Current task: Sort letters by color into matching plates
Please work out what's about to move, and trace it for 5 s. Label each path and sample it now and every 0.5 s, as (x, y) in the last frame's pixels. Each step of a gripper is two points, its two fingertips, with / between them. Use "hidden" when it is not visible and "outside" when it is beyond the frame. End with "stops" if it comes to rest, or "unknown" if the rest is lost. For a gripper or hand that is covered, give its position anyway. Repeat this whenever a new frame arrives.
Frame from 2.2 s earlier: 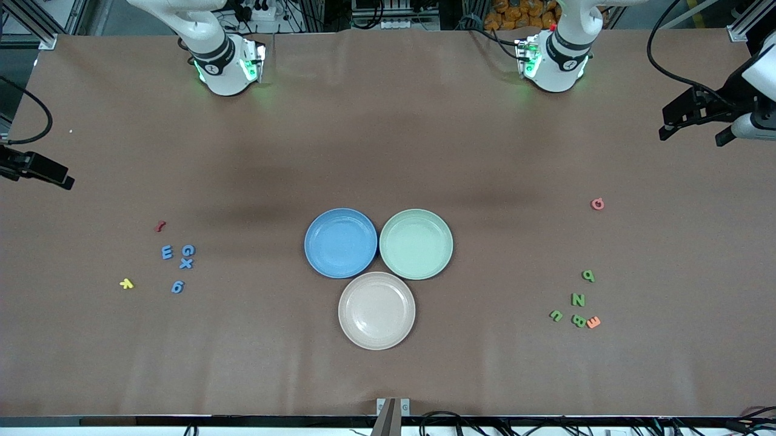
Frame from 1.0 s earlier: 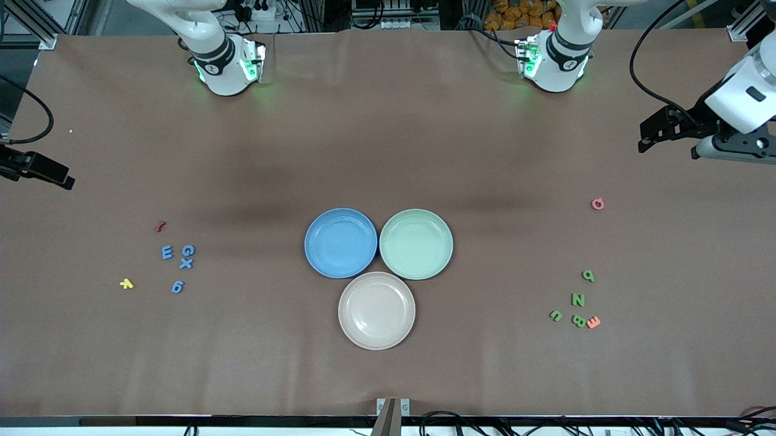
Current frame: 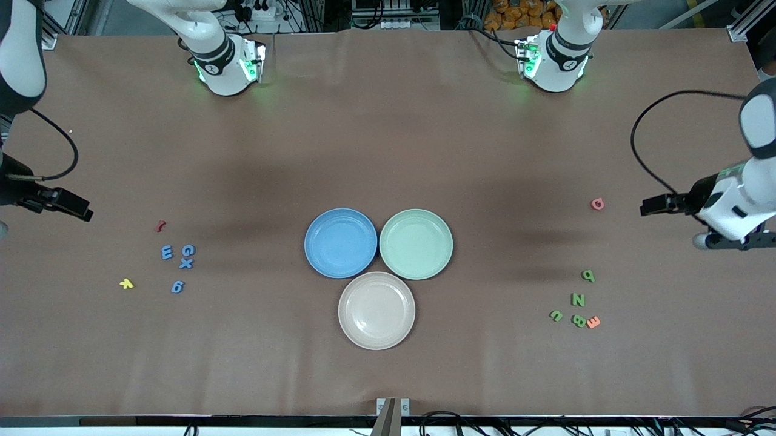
robot's left gripper: (643, 211)/(684, 209) (621, 243)/(656, 238) (605, 270)/(638, 263) (590, 280)/(619, 269) (586, 281)/(615, 270) (582, 282)/(609, 269) (578, 282)/(605, 269) (580, 282)/(598, 273) (585, 280)/(595, 276) (585, 282)/(593, 278) (582, 285)/(590, 281)
robot's right gripper: (44, 208)/(88, 216) (59, 230)/(101, 227) (104, 241)/(141, 236) (123, 249)/(158, 244) (137, 256)/(170, 249) (133, 258)/(165, 249) (141, 259)/(172, 250) (148, 258)/(177, 249) (157, 256)/(172, 251) stops

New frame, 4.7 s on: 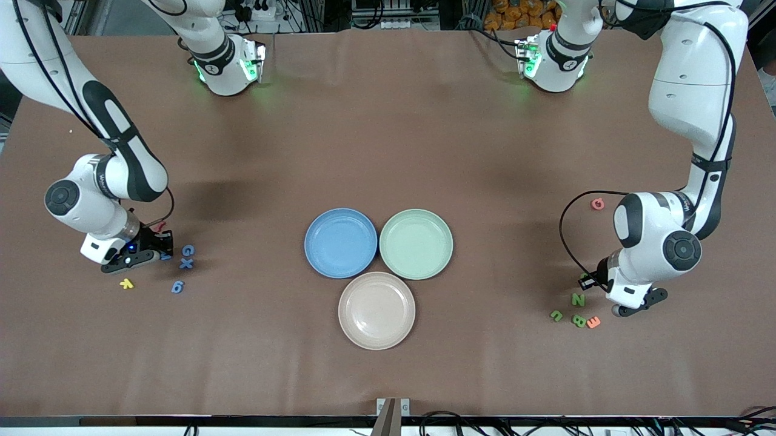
blue letter E: (167, 252) (162, 254) (175, 258) (221, 261) (275, 256) (319, 255) (341, 256) stops
green letter P: (587, 277) hidden hidden hidden (491, 271) hidden hidden (435, 249) stops
robot's left gripper: (583, 283)/(591, 279) (573, 285)/(581, 280) (546, 283)/(553, 278) (509, 281)/(516, 275) (478, 275)/(484, 268) (437, 252)/(443, 245) (427, 247)/(433, 240) (435, 263)/(454, 243) (510, 297)/(529, 272) (552, 302)/(575, 280) (571, 302)/(592, 279)
robot's right gripper: (161, 255)/(170, 252) (154, 255)/(163, 252) (168, 258)/(177, 257) (217, 262)/(227, 261) (272, 254)/(281, 254) (316, 255)/(326, 255) (325, 252)/(341, 252) (293, 253)/(326, 254) (226, 260)/(260, 263) (165, 259)/(199, 259) (150, 256)/(183, 255)

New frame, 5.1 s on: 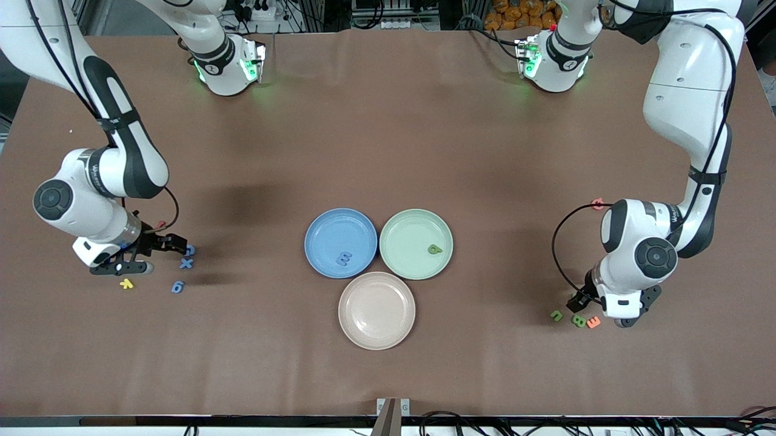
blue letter G: (188, 251) (188, 251) (188, 251) (188, 251) (188, 251) (188, 251) (188, 251) (195, 253) (230, 257) (273, 251) (315, 246)
robot's left gripper: (572, 304)/(593, 281) (572, 303)/(595, 283) (575, 292)/(607, 285) (570, 297)/(603, 295) (565, 299)/(598, 298) (564, 300)/(596, 298) (563, 310)/(580, 305) (561, 313)/(572, 310) (562, 316)/(573, 313) (561, 315)/(571, 312) (545, 308)/(555, 304)
robot's right gripper: (151, 253)/(184, 251) (160, 245)/(191, 243) (172, 248)/(202, 246) (174, 248)/(202, 246) (179, 249)/(200, 247) (183, 250)/(195, 249) (184, 250)/(195, 249) (187, 252)/(198, 251) (228, 258)/(239, 258) (283, 250)/(294, 252) (320, 239)/(331, 240)

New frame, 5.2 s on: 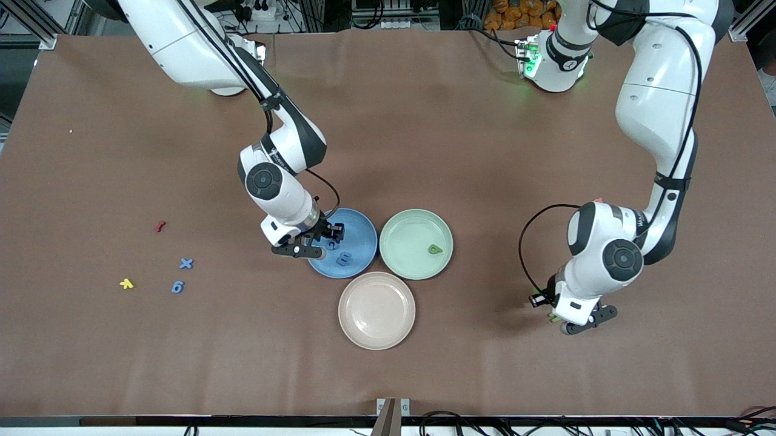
robot's left gripper: (535, 303)/(546, 298) (510, 290)/(520, 284) (478, 280)/(486, 272) (448, 267)/(456, 258) (421, 246)/(433, 234) (462, 275)/(482, 249) (540, 298)/(565, 276) (550, 301)/(581, 290) (551, 313)/(582, 304) (542, 315)/(572, 305) (539, 314)/(569, 305)
robot's right gripper: (320, 238)/(338, 239) (293, 238)/(324, 240) (221, 249)/(253, 256) (164, 255)/(195, 264) (150, 261)/(181, 268) (162, 261)/(191, 267) (168, 262)/(197, 267) (171, 261)/(198, 265) (177, 262)/(195, 264) stops

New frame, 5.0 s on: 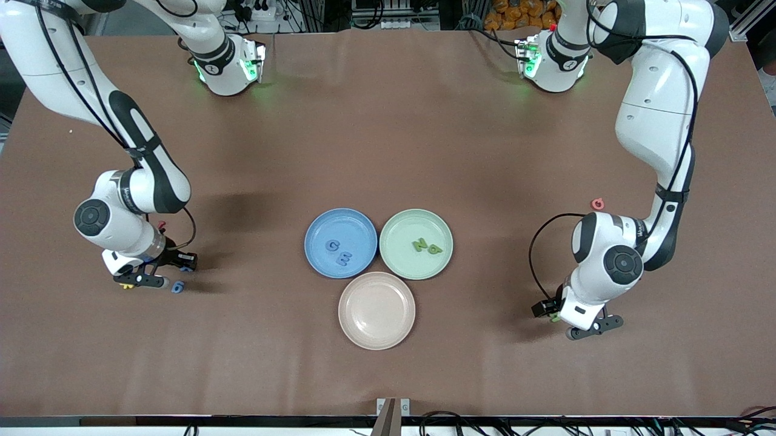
blue letter X: (186, 265) (208, 269) (253, 266) (301, 255) (340, 244) stops
green letter U: (554, 317) hidden hidden hidden hidden hidden hidden hidden hidden (430, 260) (430, 260)
robot's left gripper: (539, 315)/(569, 305) (536, 319)/(567, 312) (543, 321)/(559, 317) (545, 320)/(554, 318) (546, 316)/(554, 313) (514, 301)/(523, 297) (470, 284)/(478, 279) (427, 261)/(435, 255) (419, 259)/(437, 247) (459, 281)/(483, 259) (540, 308)/(561, 282)
robot's right gripper: (182, 265)/(193, 266) (198, 268)/(209, 269) (245, 269)/(256, 271) (298, 254)/(310, 254) (324, 244)/(341, 245) (299, 249)/(331, 249) (245, 266)/(277, 269) (178, 276)/(208, 285) (157, 273)/(185, 284) stops

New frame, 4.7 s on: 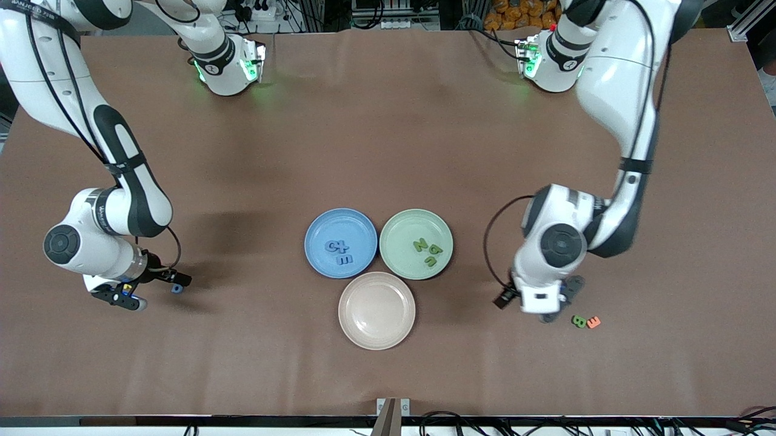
robot's left gripper: (503, 299)/(525, 274) (558, 309)/(578, 283) (575, 316)/(594, 290) (576, 324)/(594, 299) (574, 328)/(589, 301) (573, 328)/(587, 300) (570, 325)/(584, 298) (572, 325)/(586, 298) (574, 324)/(585, 303) (577, 320)/(582, 311) (575, 321)/(580, 311)
robot's right gripper: (160, 272)/(188, 281) (162, 276)/(189, 286) (164, 281)/(189, 289) (172, 286)/(185, 290) (174, 287)/(184, 290) (174, 287)/(184, 290) (173, 287)/(181, 290) (172, 288)/(180, 290) (184, 289)/(193, 291) (236, 285)/(245, 286) (298, 263)/(307, 264)

